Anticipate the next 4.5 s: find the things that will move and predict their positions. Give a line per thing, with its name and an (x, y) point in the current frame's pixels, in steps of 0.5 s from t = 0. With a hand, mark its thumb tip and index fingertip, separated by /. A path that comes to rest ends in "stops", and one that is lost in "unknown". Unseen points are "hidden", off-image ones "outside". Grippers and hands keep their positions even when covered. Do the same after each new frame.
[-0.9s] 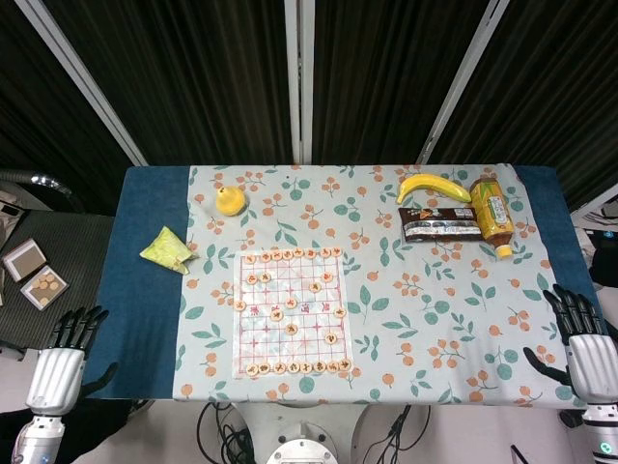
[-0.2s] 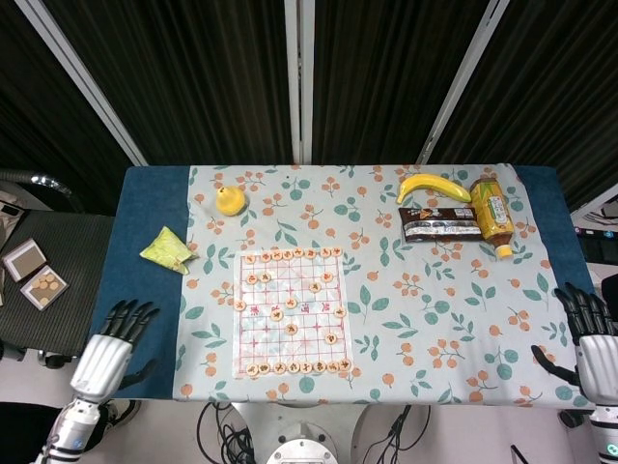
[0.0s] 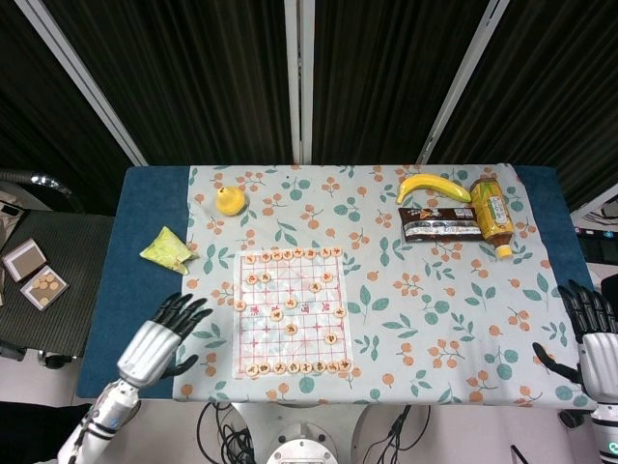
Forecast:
round wooden xiangqi piece: (291, 329) (291, 329) (291, 329) (291, 329) (291, 329) (289, 330) (289, 325) (290, 318) stops
left robot hand: (196, 356)/(211, 310) (268, 357)/(295, 323) (277, 346)/(301, 316) (282, 343)/(302, 319) (285, 340)/(298, 322) (286, 338)/(293, 324) (286, 331)/(293, 318) (288, 325)/(294, 312) (290, 322)/(296, 309) (285, 319)/(296, 303)
right robot hand: (535, 343)/(559, 286) (552, 345)/(584, 288) (560, 348)/(594, 292) stops

